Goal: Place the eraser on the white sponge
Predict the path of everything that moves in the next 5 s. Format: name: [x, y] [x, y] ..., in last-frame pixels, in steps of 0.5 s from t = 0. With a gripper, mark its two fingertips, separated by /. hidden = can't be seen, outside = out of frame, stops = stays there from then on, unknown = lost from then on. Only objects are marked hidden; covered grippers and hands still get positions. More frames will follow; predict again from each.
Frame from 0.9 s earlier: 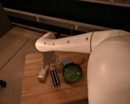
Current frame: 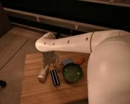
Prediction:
small white plastic bottle: [43, 72] [43, 72] [43, 72] [43, 72] [43, 72] [43, 72] [43, 72] [43, 72] [43, 72] [42, 71] [41, 70]
robot's right gripper: [46, 69]/[58, 67] [46, 69]/[58, 67] [46, 69]/[58, 67] [45, 66]/[57, 64] [46, 64]/[58, 61] [51, 68]/[62, 67] [51, 68]/[62, 67] [49, 73]/[60, 70] [46, 75]/[57, 72] [46, 77]/[56, 73] [48, 77]/[57, 74]

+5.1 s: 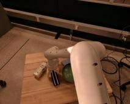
black eraser with white stripes: [55, 77] [55, 77] [52, 70] [52, 62] [57, 58] [60, 58] [64, 58] [67, 59] [68, 60] [67, 56] [64, 57]
robot's right gripper: [49, 77]/[57, 74] [53, 76]/[54, 75] [50, 67]/[50, 67] [48, 58]/[49, 58] [61, 54]/[62, 54] [60, 55]/[61, 55] [66, 55]/[67, 55] [71, 56]/[71, 56] [71, 57]/[72, 58] [70, 52]/[71, 53] [67, 53]/[68, 54]

